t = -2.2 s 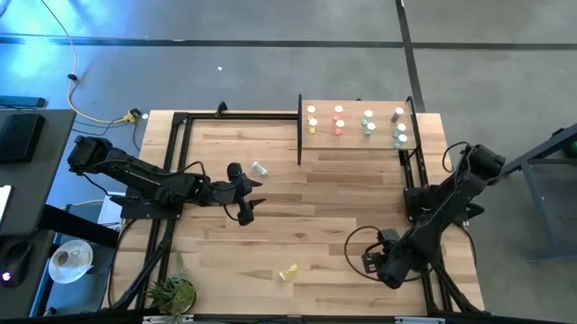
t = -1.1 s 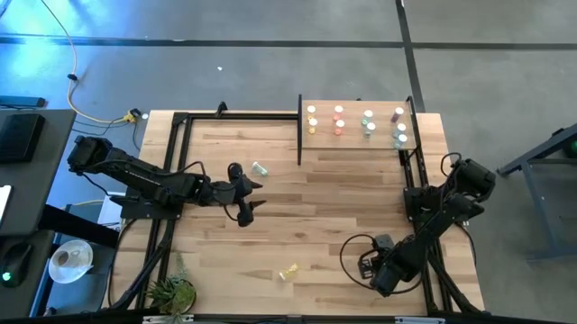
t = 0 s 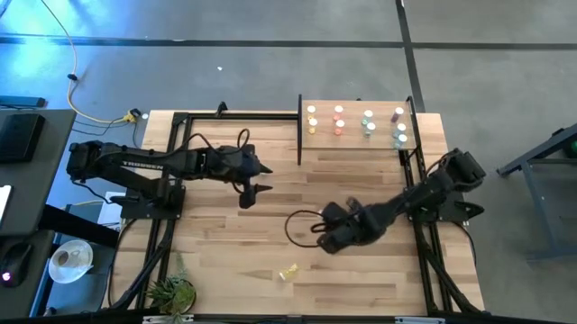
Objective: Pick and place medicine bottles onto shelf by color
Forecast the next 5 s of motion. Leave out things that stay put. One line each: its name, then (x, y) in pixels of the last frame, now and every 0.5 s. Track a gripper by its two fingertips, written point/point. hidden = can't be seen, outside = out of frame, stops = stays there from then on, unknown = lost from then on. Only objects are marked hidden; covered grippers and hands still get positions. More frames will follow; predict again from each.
pink medicine bottle with white cap: hidden (302, 200) (291, 190) (291, 189) (290, 187) (289, 186) (288, 184) (283, 179) (278, 171) (278, 150) (281, 137)
robot's left gripper: (272, 173)/(272, 187) (275, 177)/(273, 192) (286, 179)/(284, 194) (292, 178)/(290, 193) (292, 181)/(291, 190) (292, 182)/(291, 190) (291, 182)/(290, 190) (288, 178)/(288, 185) (286, 169)/(286, 176) (287, 148)/(287, 155) (289, 133)/(289, 141)
robot's right gripper: (326, 224)/(328, 220) (305, 205)/(307, 200) (294, 193)/(295, 188) (294, 188)/(295, 183) (293, 190)/(294, 185) (293, 190)/(294, 186) (293, 192)/(296, 182) (299, 189)/(302, 176) (318, 168)/(322, 156) (339, 135)/(348, 124) (360, 132)/(369, 122)

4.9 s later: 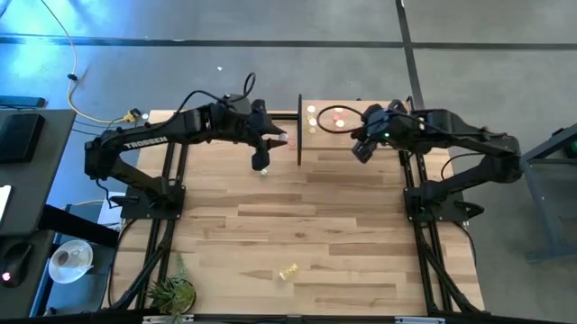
pink medicine bottle with white cap: (277, 138) (297, 136) (317, 143) hidden hidden hidden hidden hidden (328, 193) (330, 191) (334, 180)
robot's left gripper: (286, 134)/(287, 141) (303, 134)/(304, 141) (324, 144)/(323, 151) (316, 172)/(314, 179) (311, 188)/(307, 194) (323, 203)/(319, 209) (330, 198)/(327, 205) (332, 192)/(330, 200) (332, 192)/(330, 200) (333, 190)/(329, 204) (321, 173)/(317, 187)
robot's right gripper: (355, 132)/(364, 121) (366, 141)/(375, 132) (367, 147)/(375, 137) (358, 163)/(362, 152) (346, 188)/(349, 177) (335, 202)/(336, 189) (328, 205)/(329, 192) (327, 201)/(328, 188) (328, 198)/(328, 192) (328, 197)/(329, 191) (331, 182)/(333, 176)

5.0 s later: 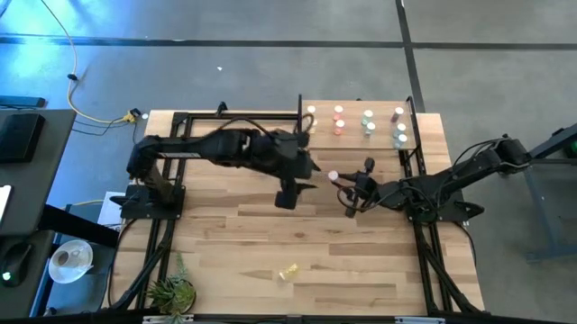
pink medicine bottle with white cap: (334, 180) (343, 166) (344, 163) (343, 166) (359, 148) (366, 153) (358, 150) (348, 146) (340, 141) stops
robot's left gripper: (321, 173)/(317, 187) (308, 170)/(306, 182) (297, 162)/(295, 173) (294, 153)/(293, 164) stops
robot's right gripper: (331, 182)/(333, 176) (340, 168)/(344, 164) (342, 165)/(346, 161) (339, 167)/(343, 164) (356, 150)/(360, 146) (359, 155)/(362, 151) (351, 152)/(354, 148) (341, 147)/(344, 144) (333, 143)/(337, 140) (334, 140)/(338, 137) (334, 140)/(341, 137)

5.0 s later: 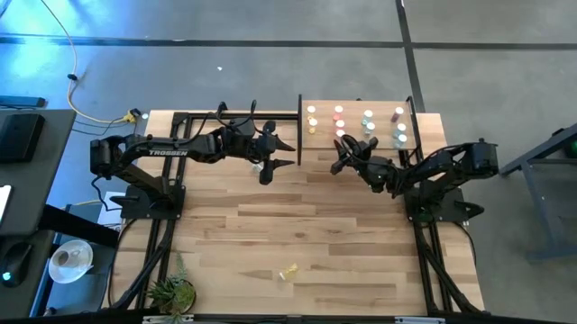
robot's left gripper: (295, 151)/(295, 162) (295, 151)/(295, 162) (295, 151)/(295, 162) (295, 151)/(295, 162) (295, 150)/(295, 161) (295, 150)/(295, 161) (294, 152)/(294, 162) (285, 162)/(285, 172) (263, 168)/(265, 177) (264, 166)/(263, 176) (265, 157)/(264, 166)
robot's right gripper: (334, 140)/(341, 137) (334, 142)/(341, 137) (334, 141)/(342, 137) (331, 142)/(341, 136) (332, 142)/(342, 135) (333, 139)/(344, 132) (337, 139)/(348, 131) (335, 160)/(344, 150) stops

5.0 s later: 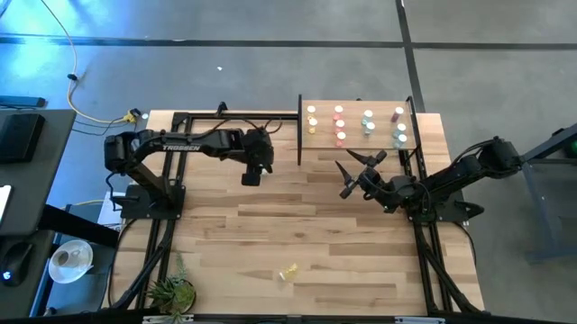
green medicine bottle with white cap: (260, 169) (260, 169) (260, 169) (260, 169) hidden hidden (282, 190) (308, 197) (319, 181) (324, 176) (325, 168)
robot's left gripper: (265, 157)/(264, 166) (262, 162)/(261, 171) (263, 164)/(261, 173) (262, 166)/(259, 174) (261, 170)/(261, 177) (266, 179)/(267, 183) (288, 190)/(290, 192) (313, 197)/(314, 198) (323, 181)/(325, 182) (326, 174)/(328, 174) (330, 167)/(331, 167)
robot's right gripper: (335, 161)/(345, 151) (335, 161)/(345, 151) (335, 161)/(345, 151) (335, 161)/(345, 151) (335, 162)/(345, 151) (333, 164)/(343, 153) (324, 189)/(328, 174) (324, 201)/(327, 187) (321, 198)/(320, 189) (323, 193)/(321, 187) (325, 183)/(322, 180)

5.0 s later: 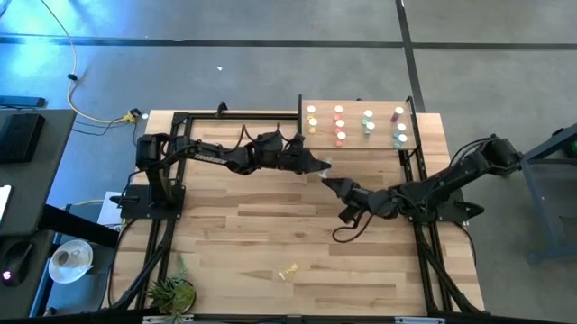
green medicine bottle with white cap: (325, 168) (326, 172) (326, 172) (326, 172) (326, 172) (327, 173) (327, 174) (327, 176) (334, 167) (351, 159) (374, 150)
robot's left gripper: (330, 167)/(331, 167) (330, 172)/(331, 172) (330, 172)/(331, 172) (330, 171)/(331, 170) (330, 169)/(331, 169) (329, 167)/(332, 169) (328, 157)/(329, 162) (325, 145)/(323, 153) stops
robot's right gripper: (325, 183)/(322, 180) (323, 183)/(320, 179) (322, 181)/(320, 179) (322, 181)/(321, 179) (322, 181)/(321, 179) (322, 180)/(321, 178) (323, 178)/(323, 174) (322, 179)/(324, 173) (325, 172)/(329, 166) (351, 149)/(356, 144) (370, 147)/(375, 143)

